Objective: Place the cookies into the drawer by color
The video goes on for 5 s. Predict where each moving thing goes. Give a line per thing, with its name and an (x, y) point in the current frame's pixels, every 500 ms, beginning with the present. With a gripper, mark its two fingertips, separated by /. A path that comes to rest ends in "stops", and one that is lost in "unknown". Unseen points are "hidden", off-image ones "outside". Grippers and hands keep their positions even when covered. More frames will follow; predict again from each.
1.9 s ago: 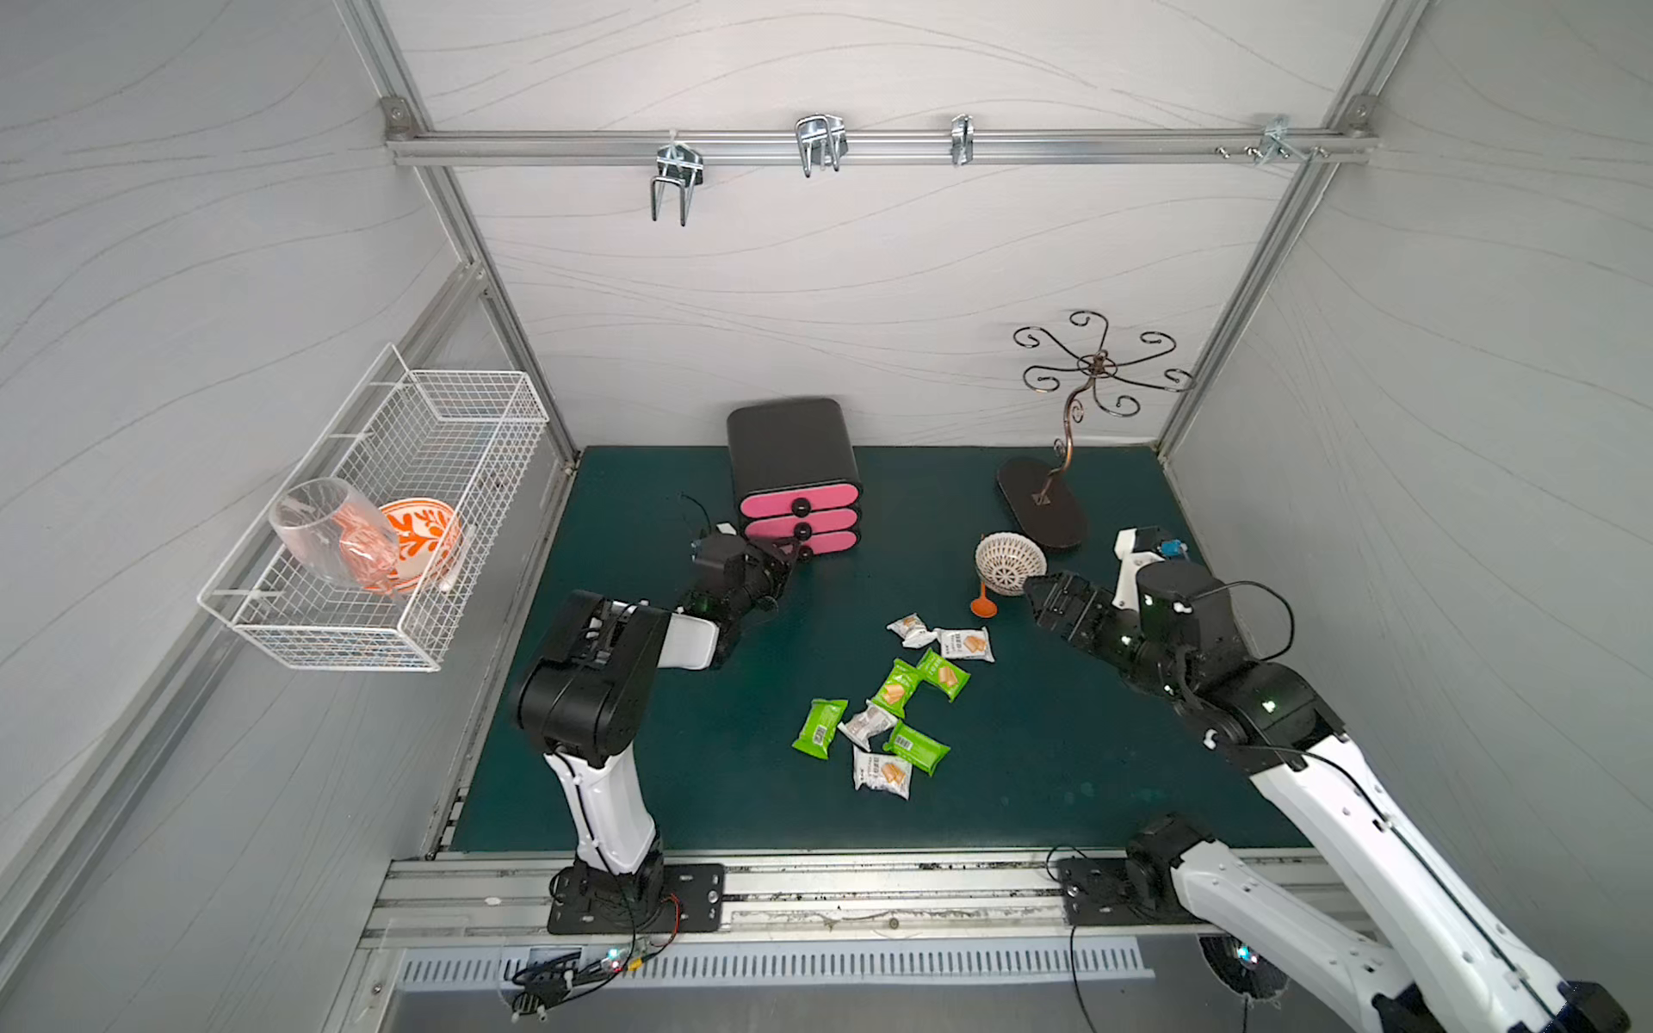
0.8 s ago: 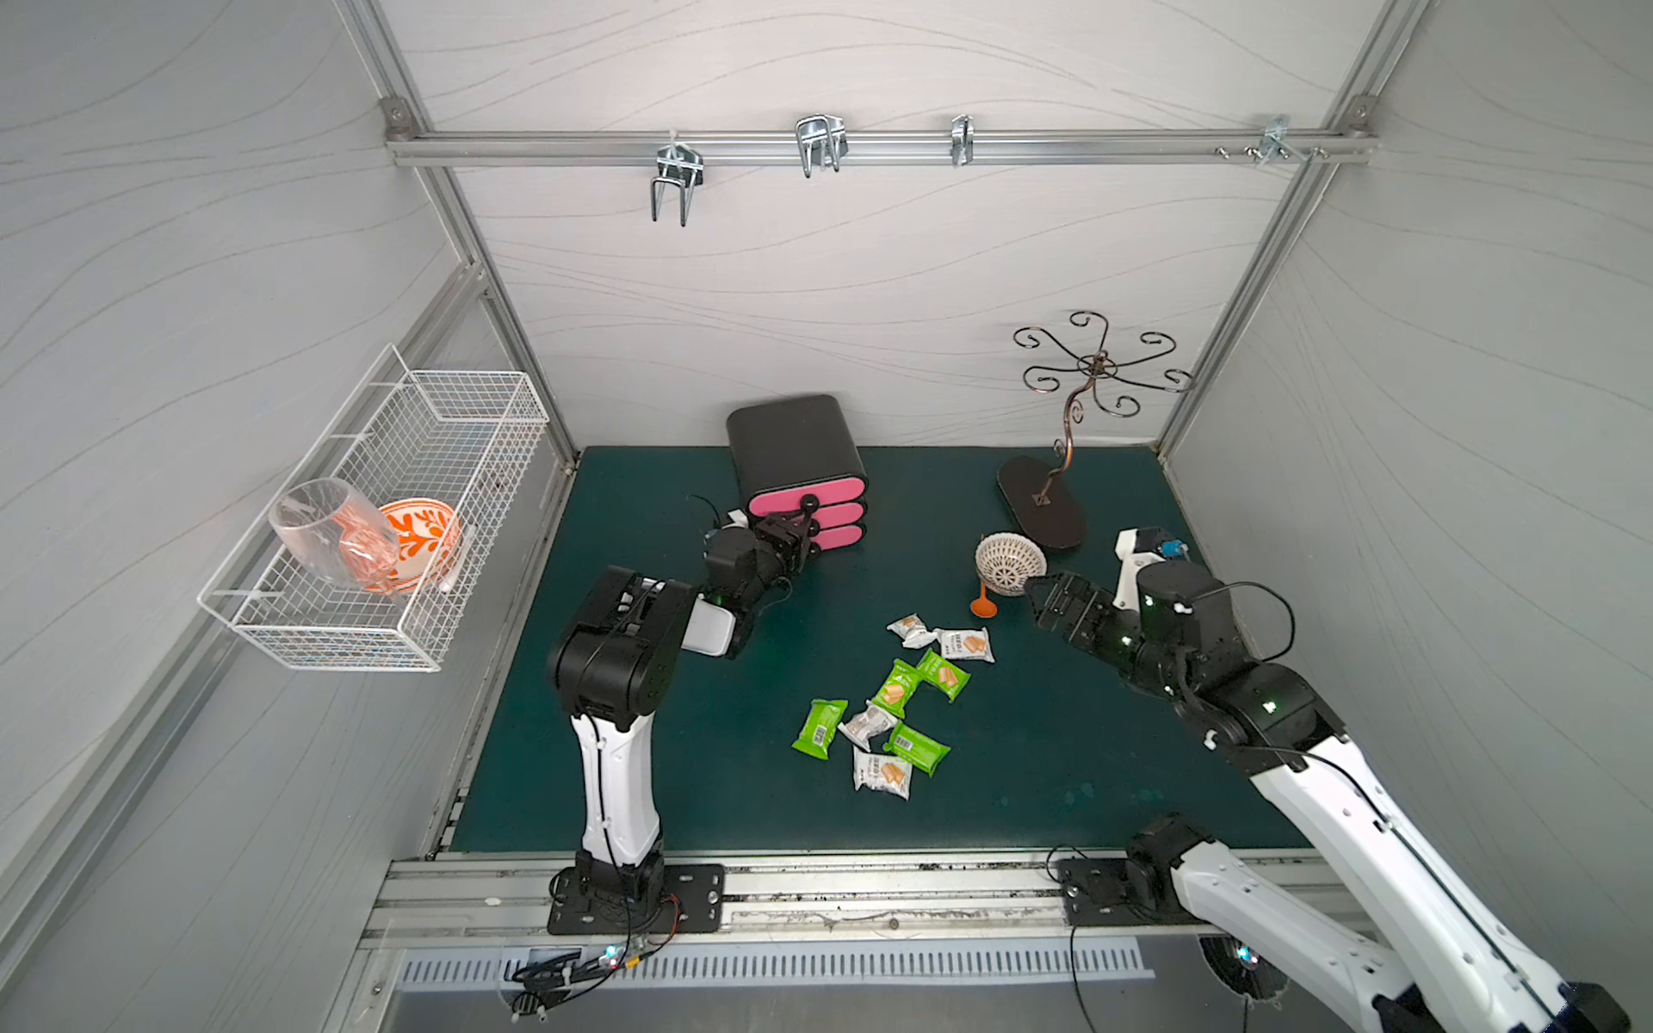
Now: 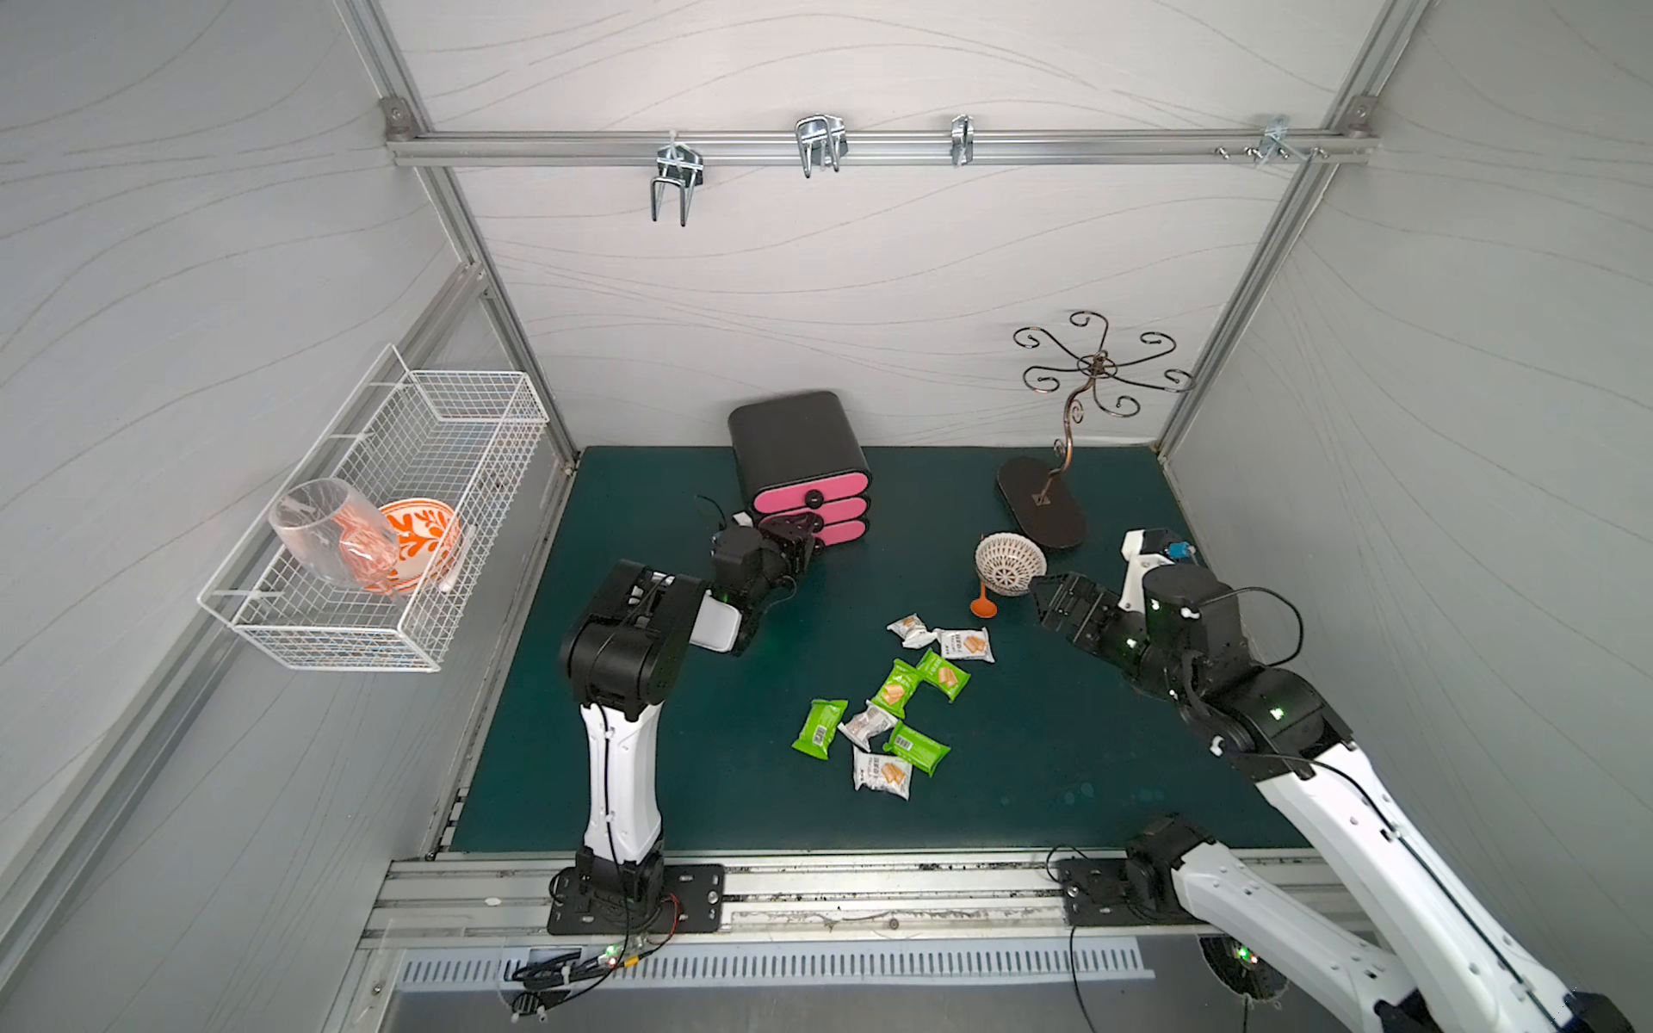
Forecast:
left gripper: (814, 522)/(819, 537) (808, 535)/(814, 547) (796, 524)/(801, 542) (763, 547)/(768, 571) (750, 567)/(755, 595) (747, 573)/(752, 602) (748, 571)/(756, 602) (753, 569)/(760, 599) (759, 566)/(766, 595) (765, 563)/(772, 591) (777, 563)/(783, 591)
right gripper: (1036, 581)/(1036, 615) (1043, 584)/(1043, 620) (953, 542)/(953, 568) (880, 521)/(883, 545) (837, 506)/(842, 531) (827, 513)/(832, 525) (830, 521)/(836, 530) (850, 528)/(855, 540) (881, 534)/(886, 553) (912, 540)/(917, 566) (914, 609)/(912, 635)

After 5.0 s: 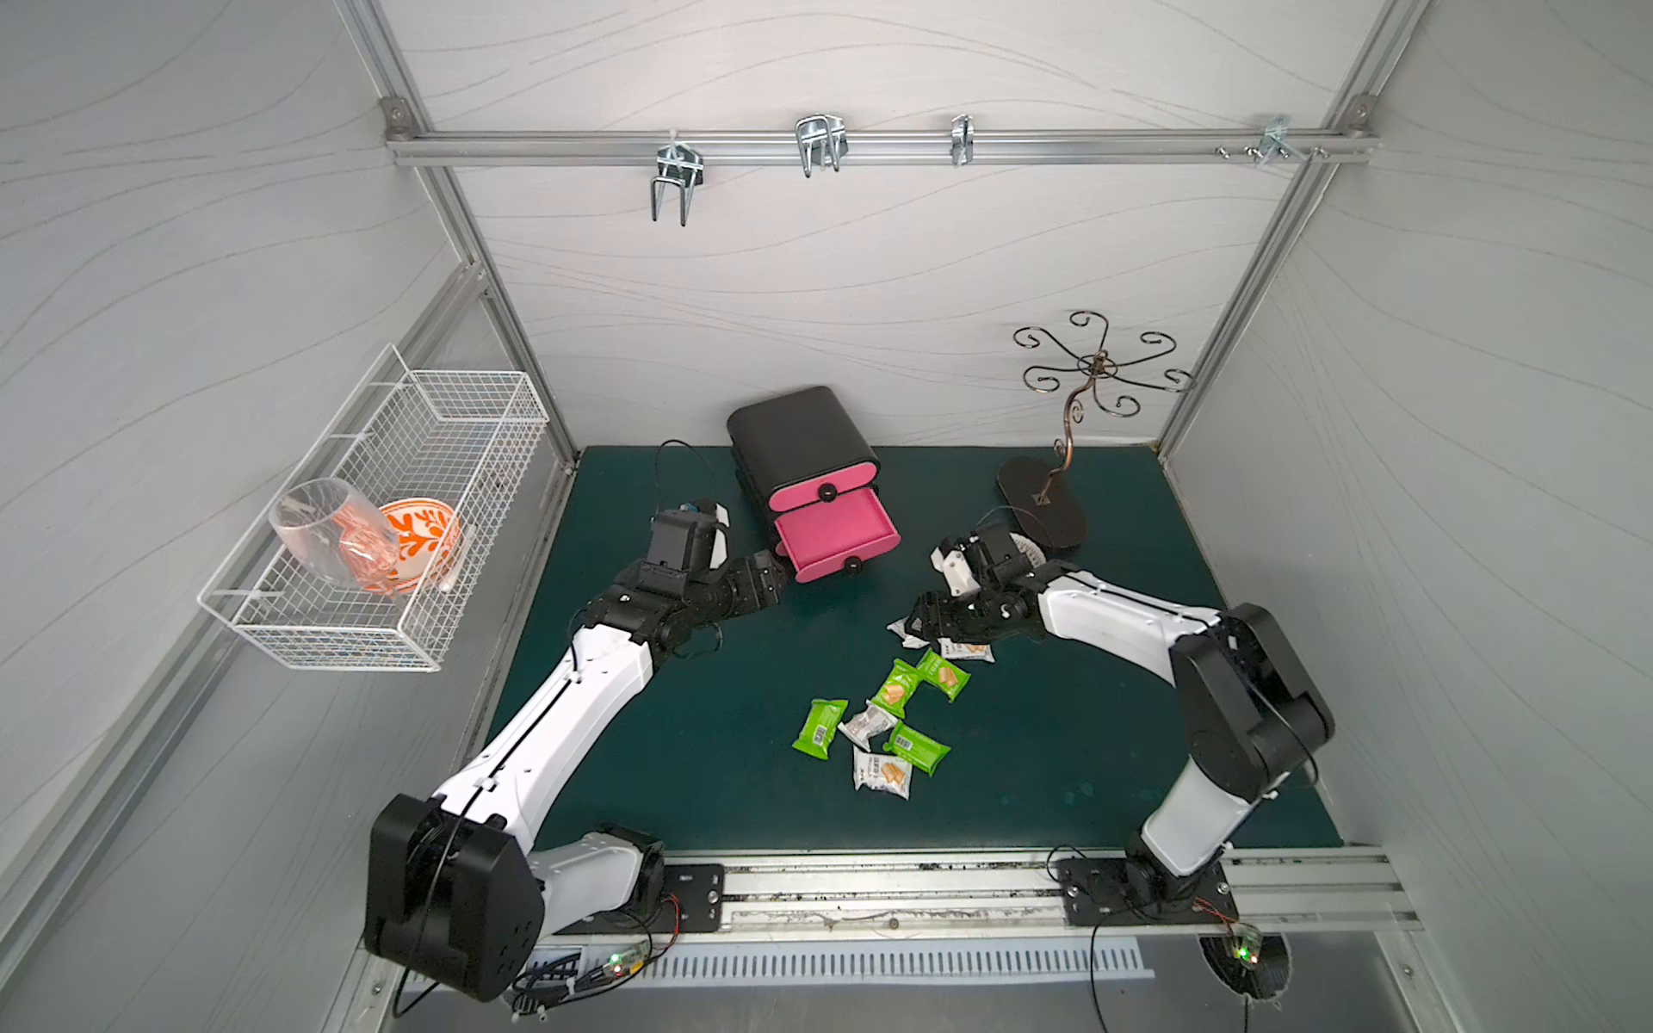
white cookie packet: (912, 630) (917, 625) (904, 566) (865, 506) (860, 535) stops
right gripper: (914, 609)/(912, 635) (922, 622)/(922, 633) (912, 573)/(912, 584) (868, 514)/(870, 524) (863, 516)/(870, 537) (977, 578)/(981, 605) (979, 610)/(987, 638) (936, 627)/(952, 652) (944, 639)/(957, 655) (947, 639)/(955, 647) (929, 601)/(936, 609)

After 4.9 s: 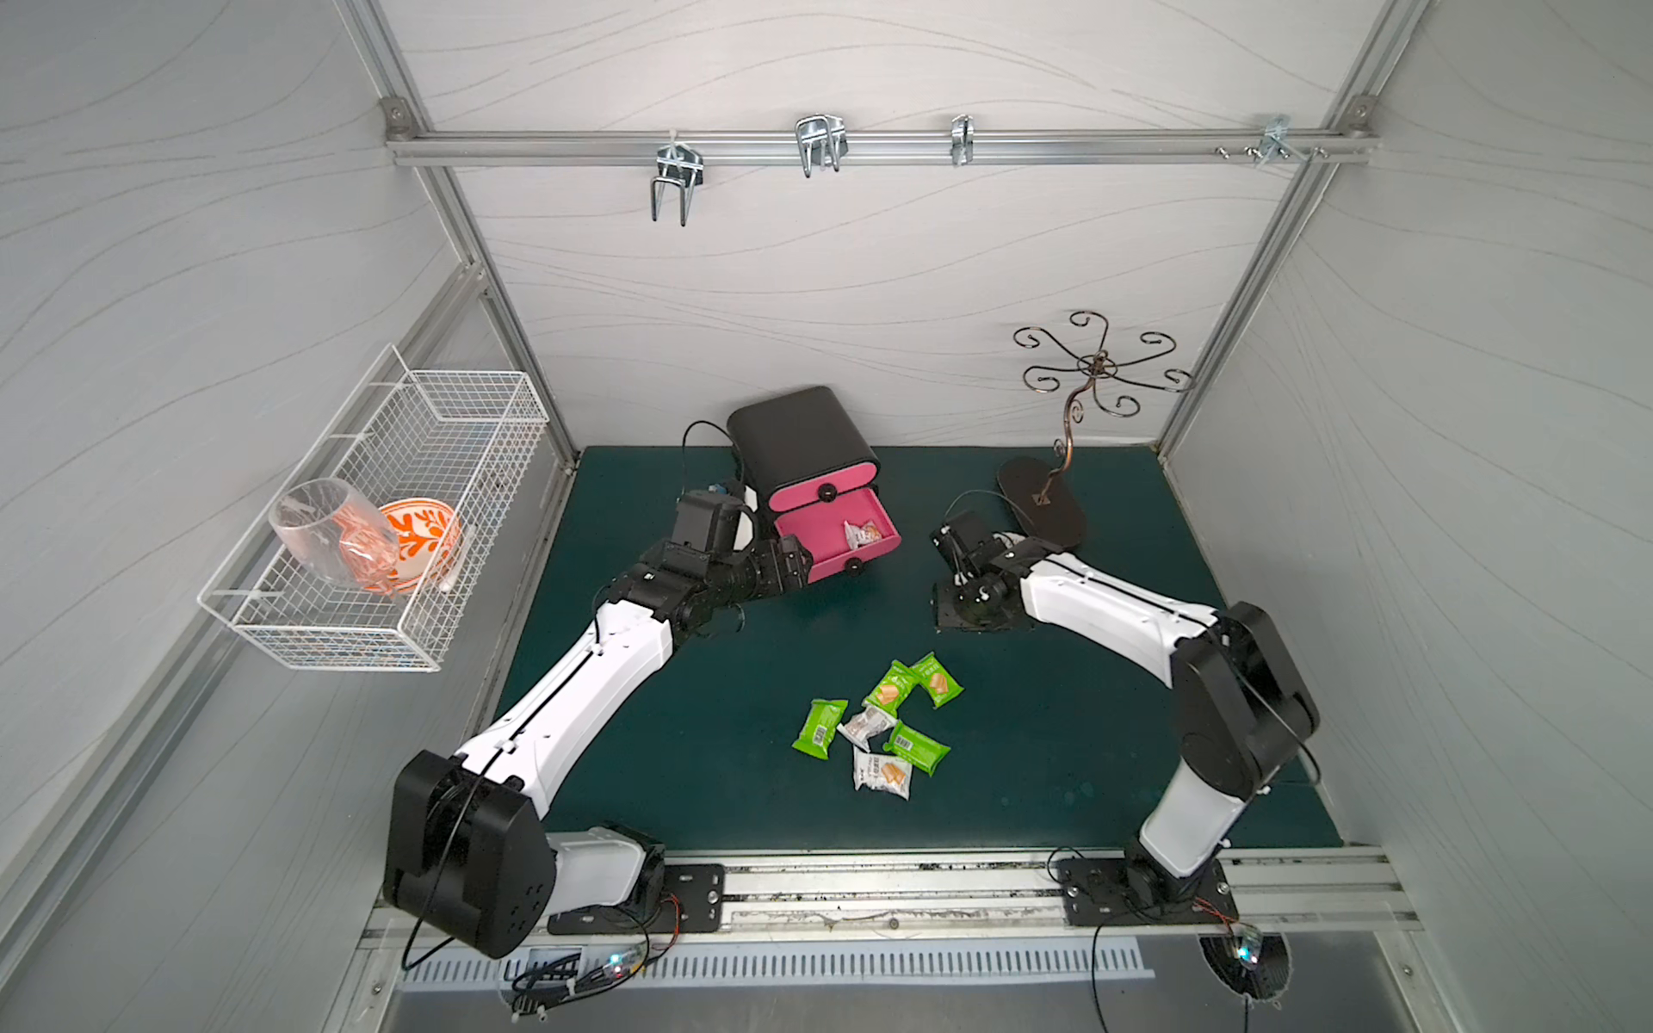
left gripper: (806, 550)/(808, 578) (801, 550)/(805, 578) (803, 558)/(808, 586) (819, 573)/(824, 602) (863, 638)/(855, 674) (890, 731)/(863, 755) (884, 729)/(866, 746) (879, 725)/(866, 736) (872, 597)/(861, 607) (872, 545)/(862, 553) (875, 529)/(861, 539)
right gripper: (943, 612)/(950, 620) (872, 559)/(878, 568) (808, 527)/(816, 540) (814, 514)/(821, 540) (940, 553)/(945, 581) (959, 586)/(965, 615) (965, 586)/(971, 615) (967, 586)/(972, 615) (968, 586)/(973, 615) (971, 584)/(976, 613) (983, 585)/(988, 615)

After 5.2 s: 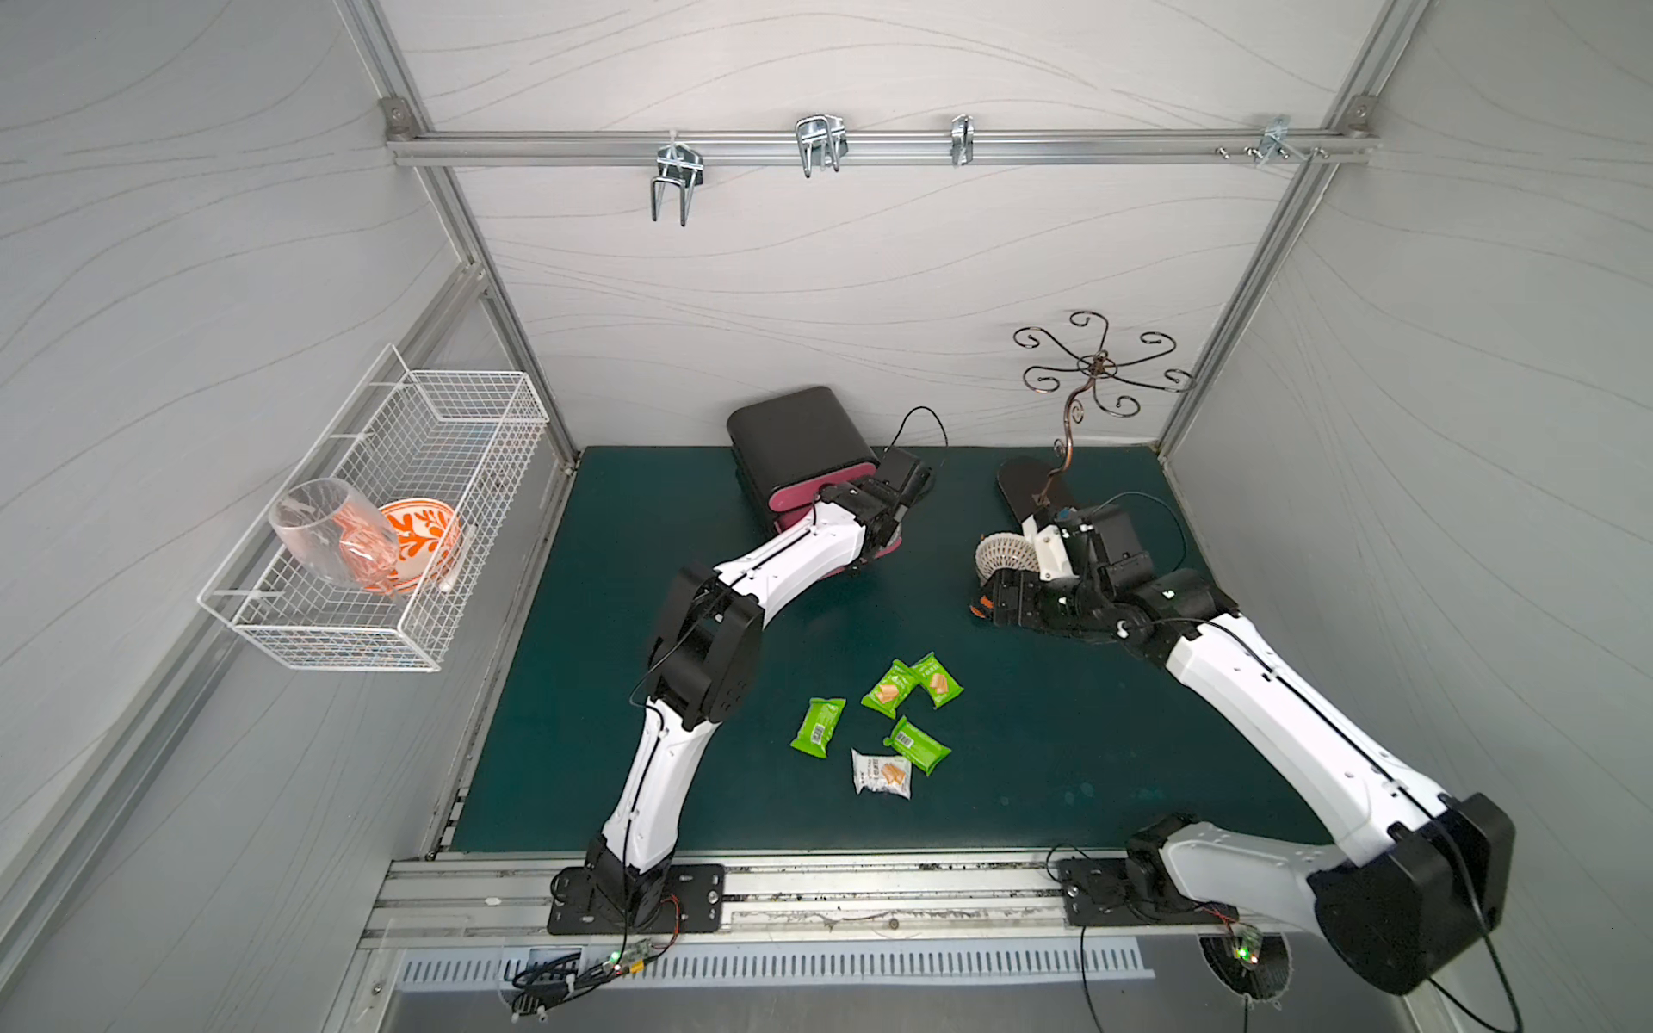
white cookie packet: (881, 772) (881, 772) (881, 772) (881, 772) (881, 772) (881, 760) (883, 701) hidden hidden hidden hidden
left gripper: (876, 524)/(860, 535) (892, 540)/(867, 553) (909, 661)/(877, 684) (886, 765)/(851, 785) (887, 770)/(858, 784) (881, 761)/(868, 769) (881, 706)/(868, 714) (860, 581)/(847, 589) (842, 553)/(829, 561) (841, 548)/(822, 557) (855, 565)/(831, 575)

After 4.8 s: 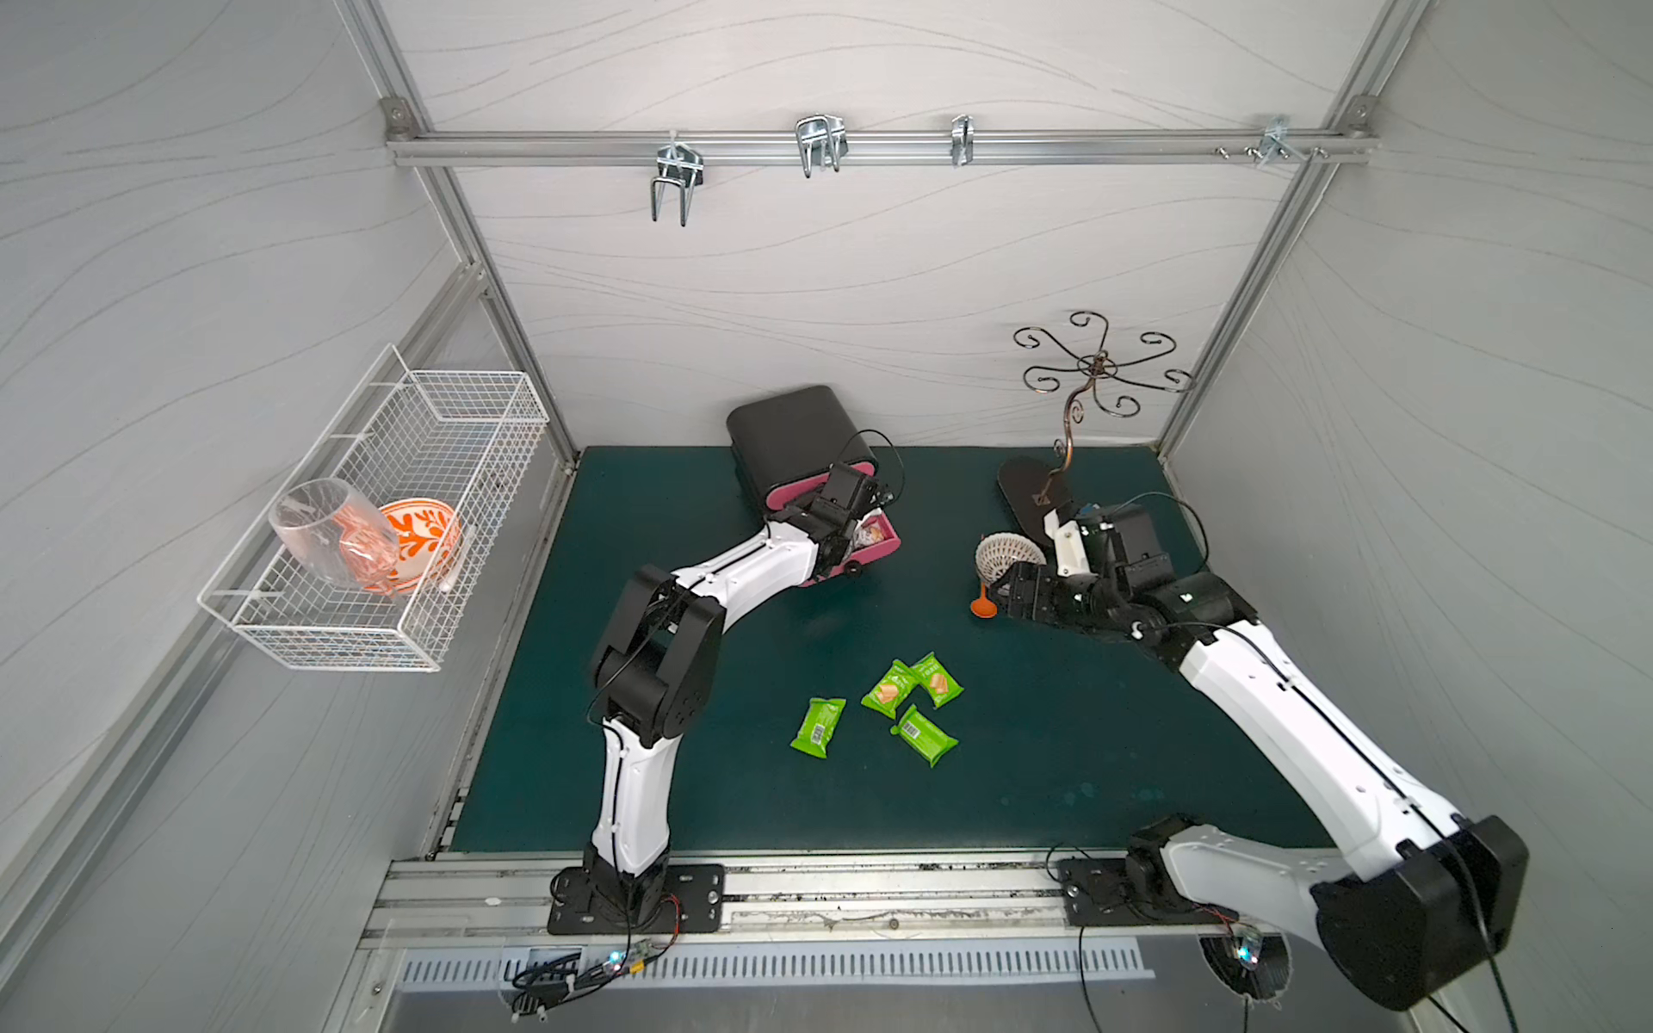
left gripper: (842, 545)/(816, 555) (869, 587)/(848, 597) (897, 629)/(880, 640) (889, 606)/(875, 617) (875, 580)/(862, 590) (863, 553)/(850, 564) (839, 541)/(827, 552) (809, 547)/(807, 571) (796, 561)/(794, 592) (790, 568)/(788, 603) (789, 571)/(786, 607)
right gripper: (994, 576)/(997, 607) (994, 576)/(997, 607) (994, 576)/(997, 607) (994, 576)/(997, 607) (994, 576)/(997, 607) (994, 576)/(997, 607) (994, 576)/(997, 607) (948, 547)/(952, 575) (874, 546)/(884, 570) (831, 539)/(842, 558) (822, 534)/(829, 546)

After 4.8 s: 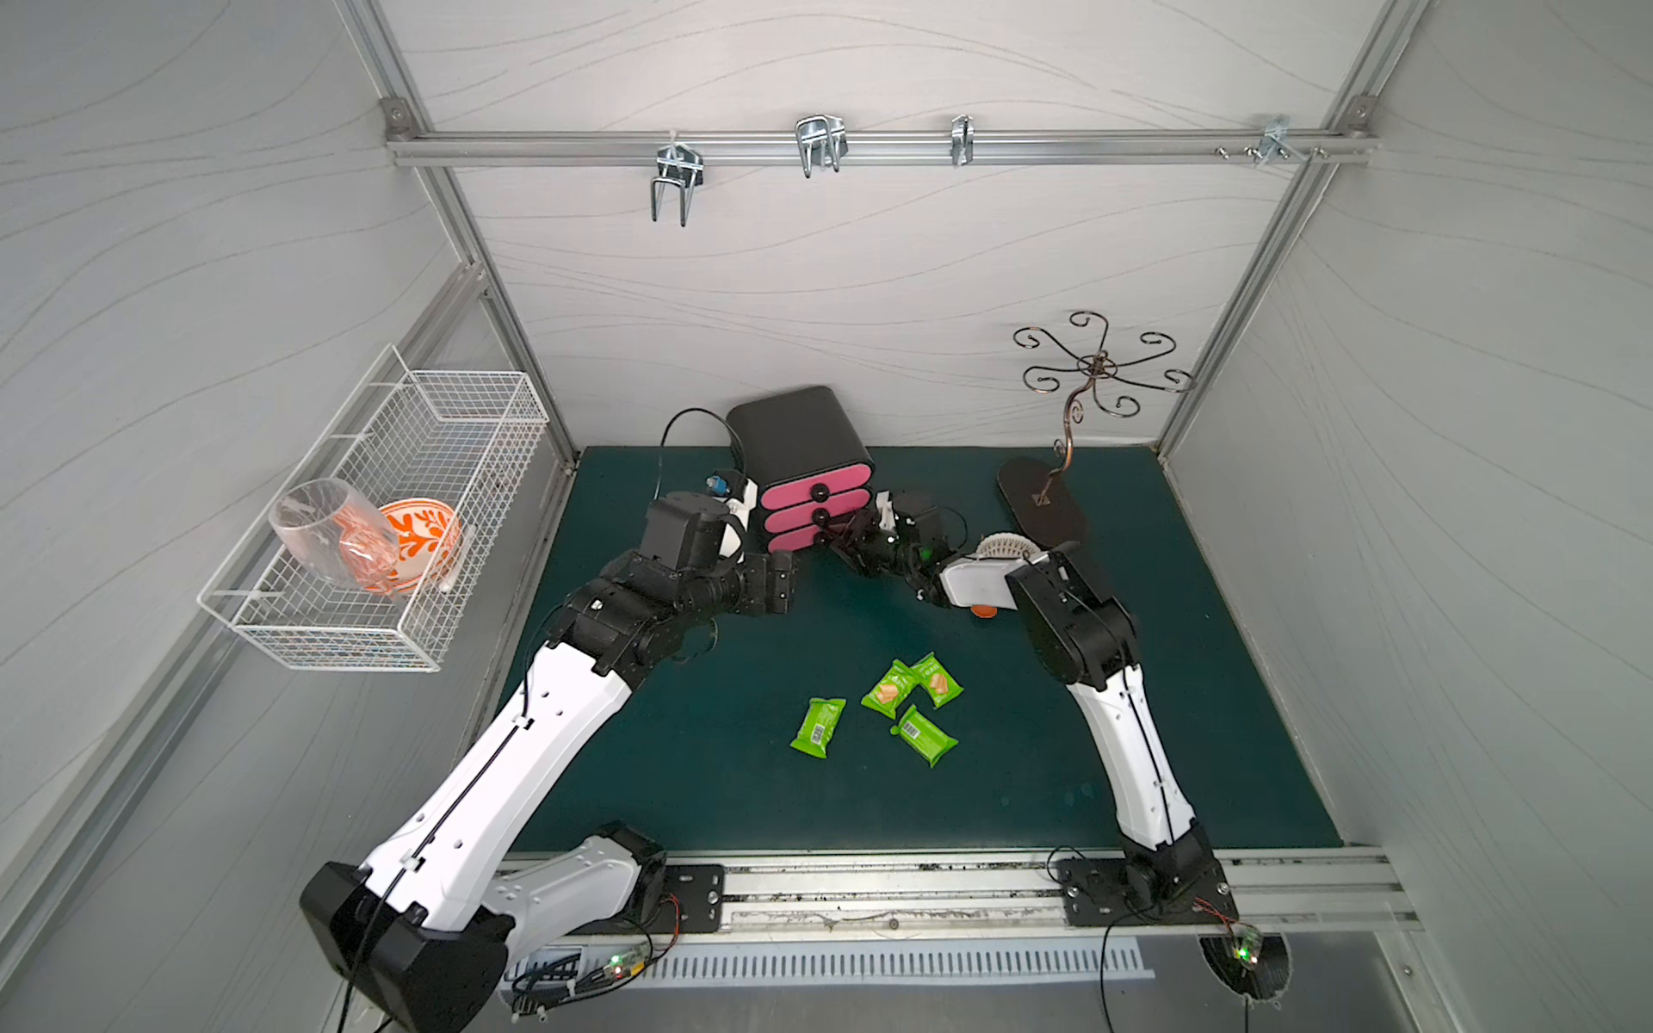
green cookie packet: (925, 736) (925, 736) (925, 736) (925, 736) (925, 736) (925, 736) (925, 736) hidden hidden (904, 617) (881, 559)
left gripper: (790, 568)/(788, 604) (787, 575)/(784, 611) (786, 583)/(781, 619) (792, 593)/(785, 630) (798, 604)/(790, 640) (805, 615)/(794, 651) (814, 628)/(798, 664) (817, 633)/(800, 671) stops
right gripper: (821, 532)/(829, 545) (823, 539)/(829, 549) (827, 546)/(833, 555) (843, 553)/(851, 567) (860, 560)/(869, 579) (881, 586)/(892, 610) (922, 690)/(932, 715) (913, 723)/(925, 741) (910, 732)/(921, 744) (908, 659)/(916, 669) (878, 563)/(885, 573)

